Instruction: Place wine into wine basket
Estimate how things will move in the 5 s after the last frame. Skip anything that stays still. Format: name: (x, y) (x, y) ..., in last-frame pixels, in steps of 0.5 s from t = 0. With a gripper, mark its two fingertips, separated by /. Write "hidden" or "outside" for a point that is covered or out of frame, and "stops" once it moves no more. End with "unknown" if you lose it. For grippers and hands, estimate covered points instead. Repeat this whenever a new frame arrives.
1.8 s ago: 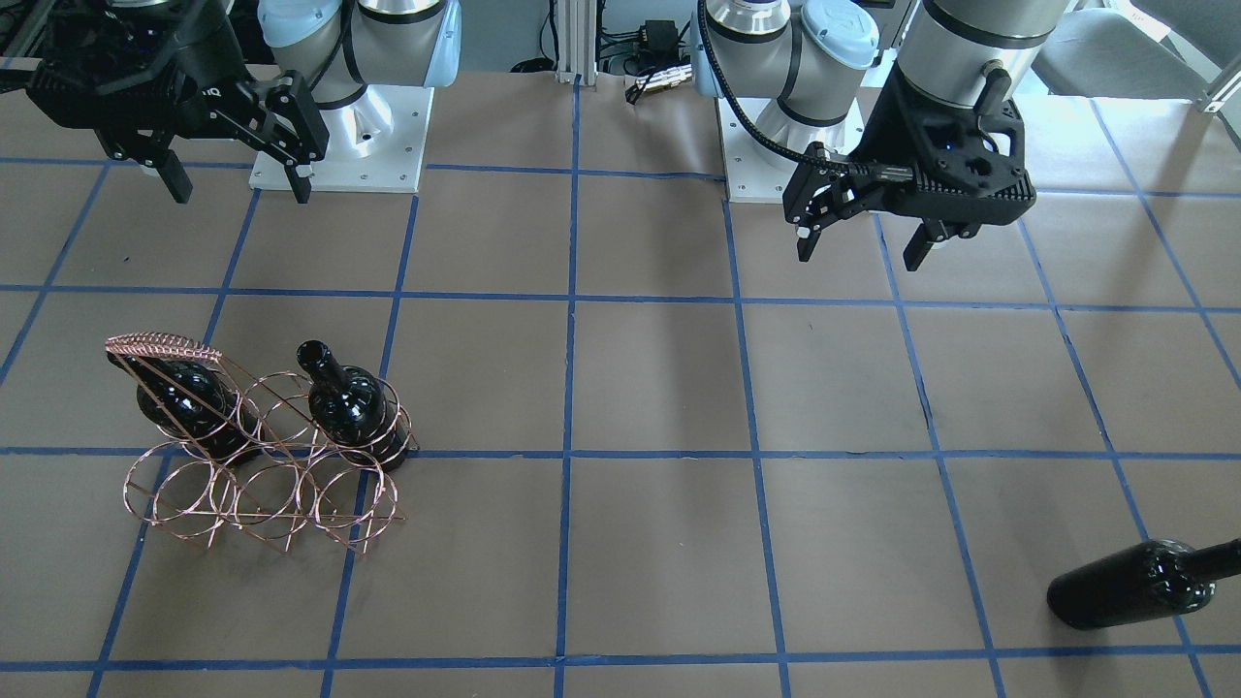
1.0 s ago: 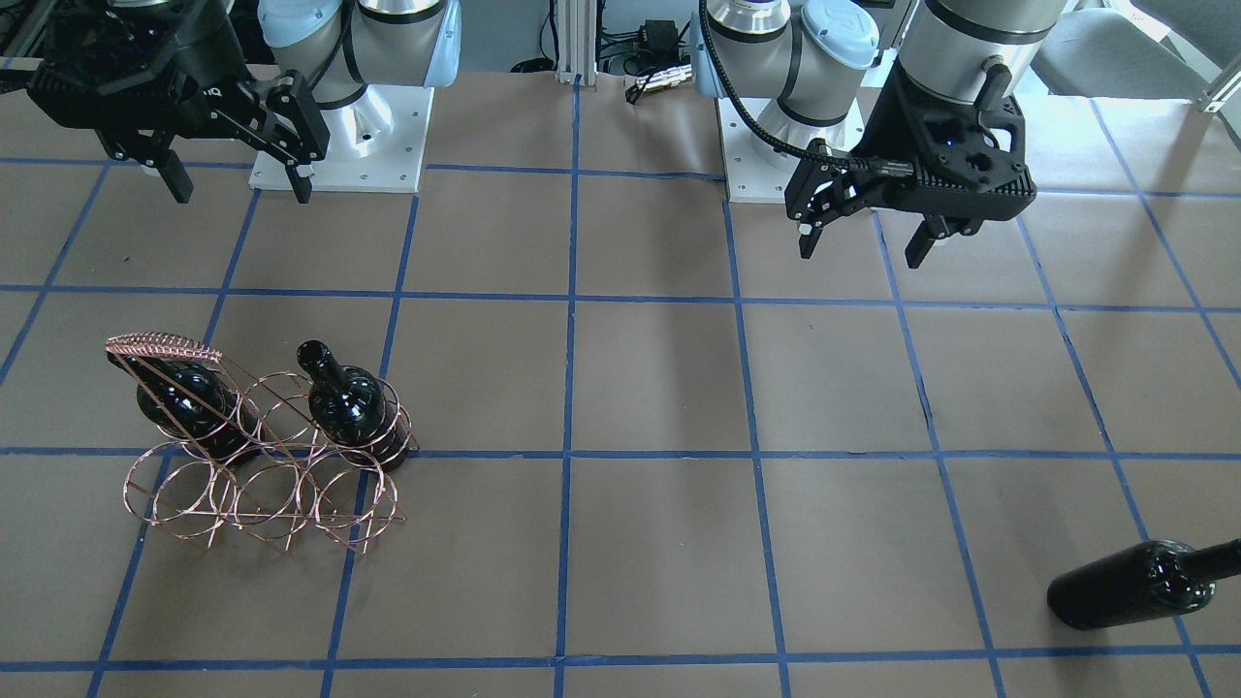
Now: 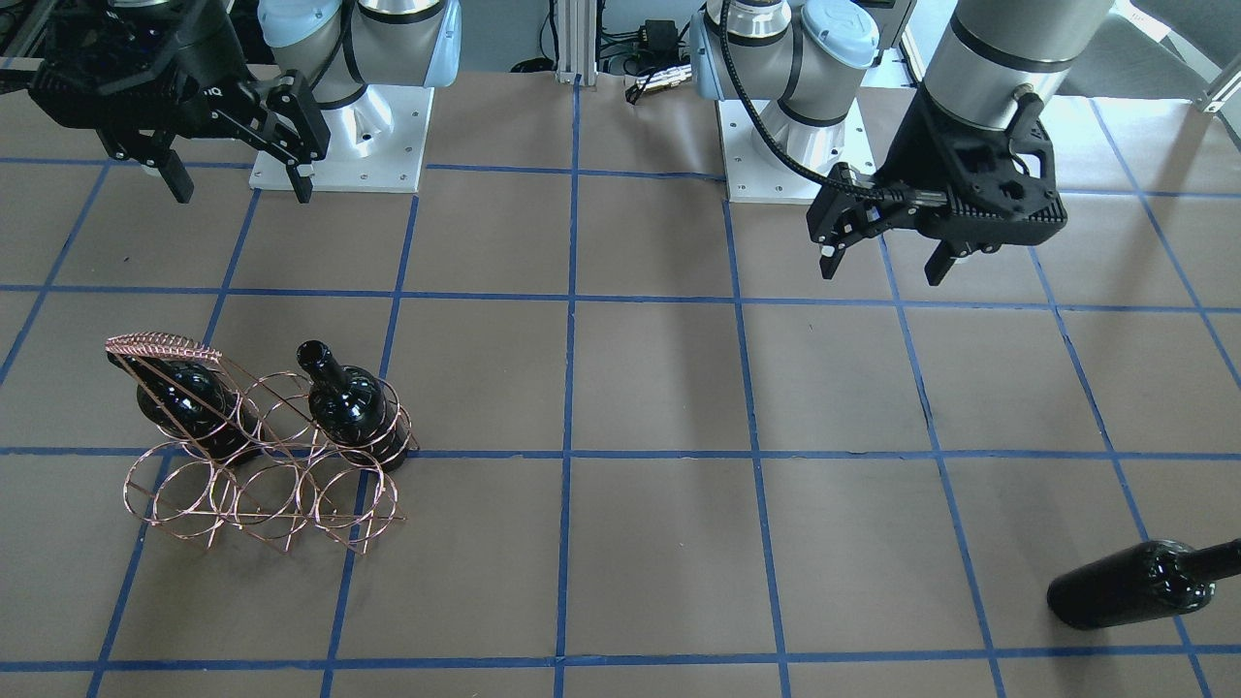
dark wine bottle: (1138, 584) (1138, 584) (1138, 584) (1138, 584) (1138, 584) (1138, 584) (1138, 584) (1138, 584) (1138, 584) (1130, 567) (1018, 518)
robot's left gripper: (926, 278)/(830, 273) (1037, 322)/(943, 321) (1180, 373)/(1086, 370) outside/(1163, 445) outside/(1189, 508) outside/(1196, 552) outside/(1191, 564) outside/(1189, 569) (1230, 576)/(1200, 576) (1225, 564)/(1194, 563) (1134, 533)/(1103, 532)

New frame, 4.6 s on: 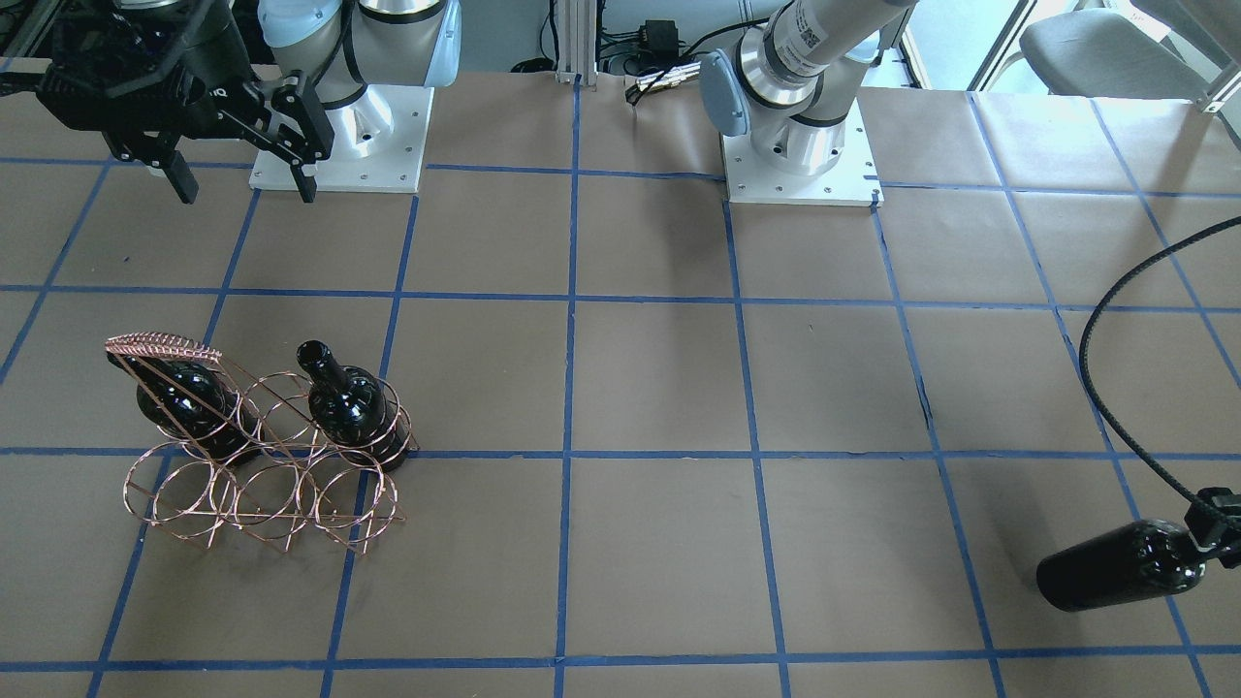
dark wine bottle: (1129, 564) (996, 508) (863, 453) (759, 411) (691, 388) (681, 385) (671, 383) stops
robot's left gripper: (1220, 559)/(1189, 558) (1101, 525)/(1070, 525) (907, 447)/(876, 448) (797, 379)/(767, 380) (724, 360)/(695, 362) (709, 358)/(681, 361) (704, 359)/(675, 362) (703, 358)/(670, 361) (726, 343)/(653, 350) (806, 309)/(714, 321) (987, 352)/(903, 362)
robot's right gripper: (308, 199)/(197, 199) (307, 199)/(197, 198) (307, 199)/(196, 198) (304, 199)/(193, 198) (304, 199)/(193, 198) (304, 199)/(193, 198) (305, 199)/(194, 198) (308, 198)/(197, 197) (311, 198)/(200, 197) (376, 197)/(271, 195) (526, 223)/(430, 217)

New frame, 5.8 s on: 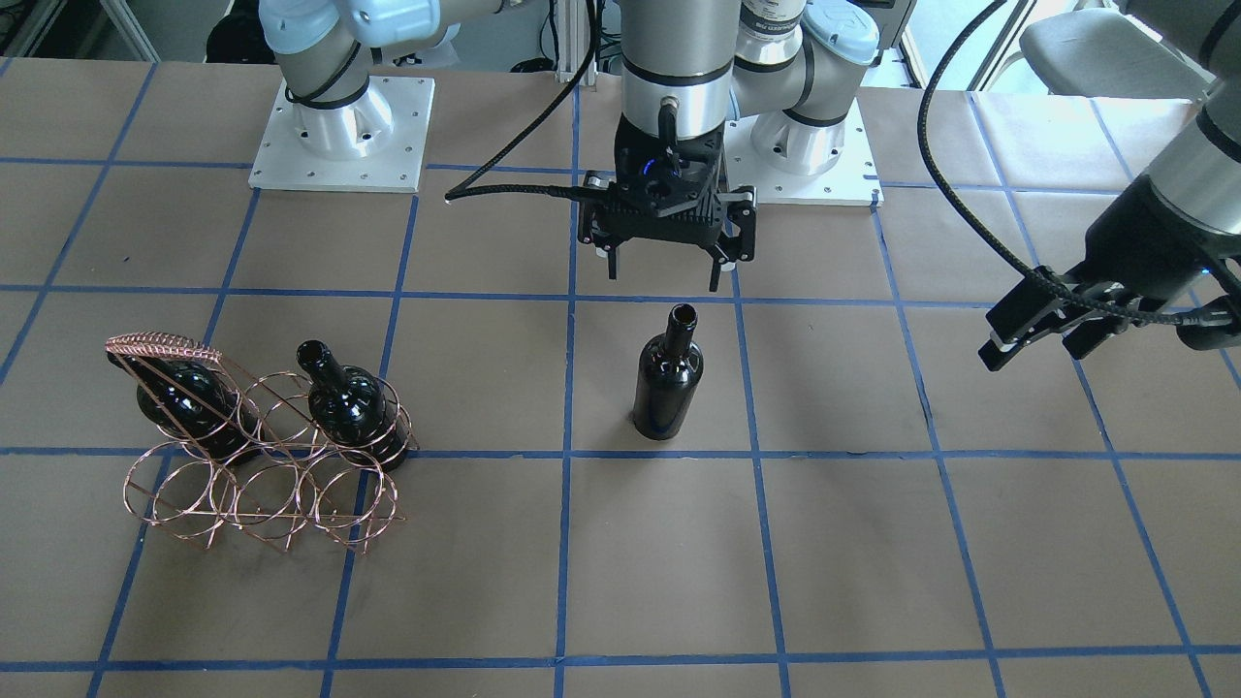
dark wine bottle: (667, 382) (667, 382) (667, 382) (668, 382) (669, 382) (658, 367) (638, 340) (502, 299) (352, 257) (252, 251) (239, 295)
robot's left gripper: (1070, 345)/(993, 358) (1074, 327)/(994, 344) (1072, 324)/(992, 342) (1070, 325)/(991, 343) (1066, 324)/(987, 341) (1059, 323)/(981, 340) (1058, 322)/(980, 339) (1052, 324)/(974, 341) (1052, 317)/(970, 332) (997, 304)/(907, 311) (937, 285)/(844, 280)
robot's right gripper: (714, 307)/(625, 292) (712, 336)/(630, 321) (711, 350)/(631, 335) (707, 353)/(640, 341) (696, 354)/(652, 345) (694, 348)/(666, 343) (669, 306)/(639, 300) (500, 218)/(467, 211) (324, 164)/(287, 158) (227, 196)/(189, 192) (222, 240)/(184, 237)

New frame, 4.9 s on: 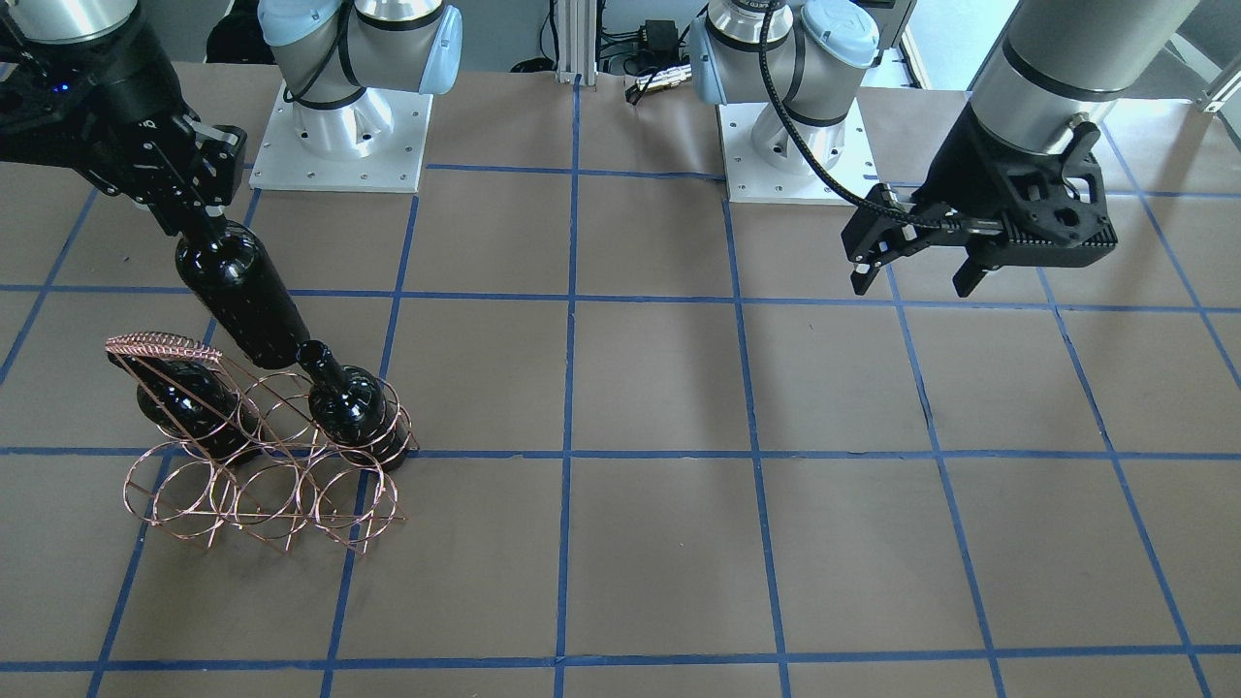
dark wine bottle: (239, 289) (241, 310) (244, 333) (246, 357) (248, 360) (250, 361) (252, 362) (257, 371) (262, 381) (267, 389) (272, 396)
robot's left gripper: (954, 289)/(861, 288) (914, 278)/(824, 271) stops
robot's right gripper: (218, 234)/(180, 230) (226, 258)/(188, 256) (219, 294)/(180, 293) (216, 306)/(177, 307) (220, 308)/(181, 309) (224, 308)/(186, 310) (222, 310)/(183, 312) (225, 317)/(187, 319) (230, 338)/(193, 340) (240, 354)/(205, 357) (252, 360)/(218, 363)

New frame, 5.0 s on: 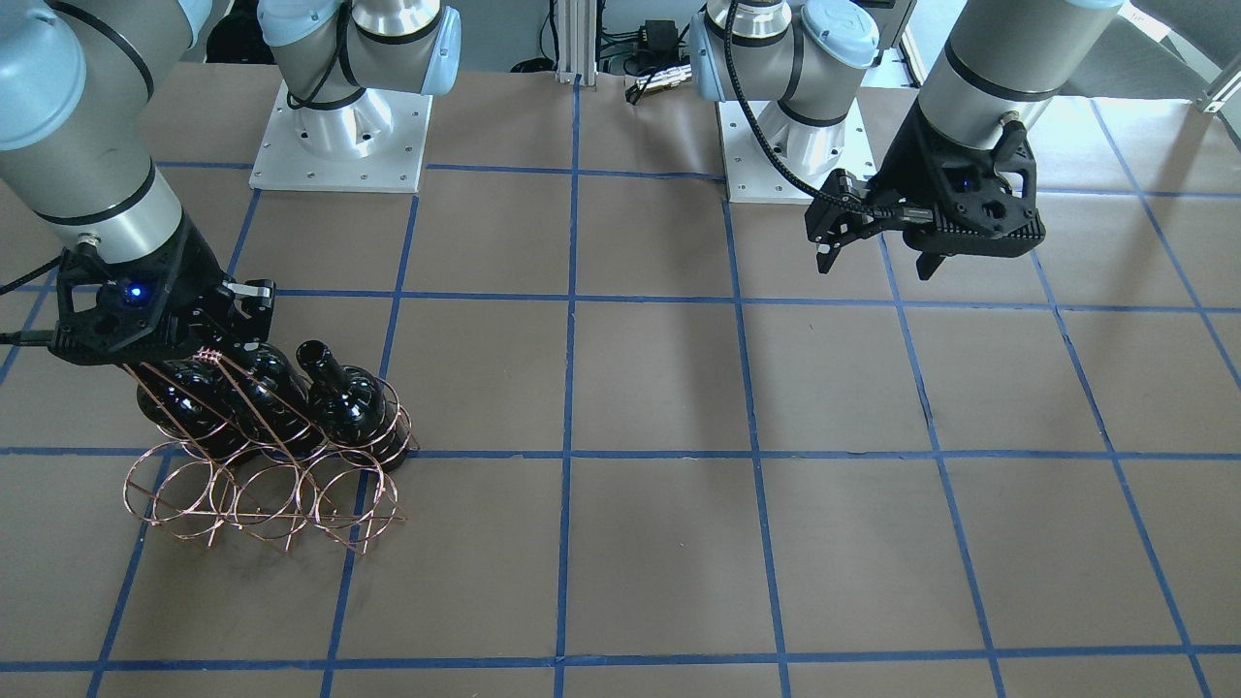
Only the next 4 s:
robot's right gripper: (252, 360)/(218, 363) (259, 365)/(225, 368) (263, 368)/(230, 370) (266, 365)/(206, 368) (256, 291)/(148, 292) (283, 167)/(176, 156) (299, 156)/(193, 139) (294, 184)/(186, 165) (293, 216)/(184, 196)

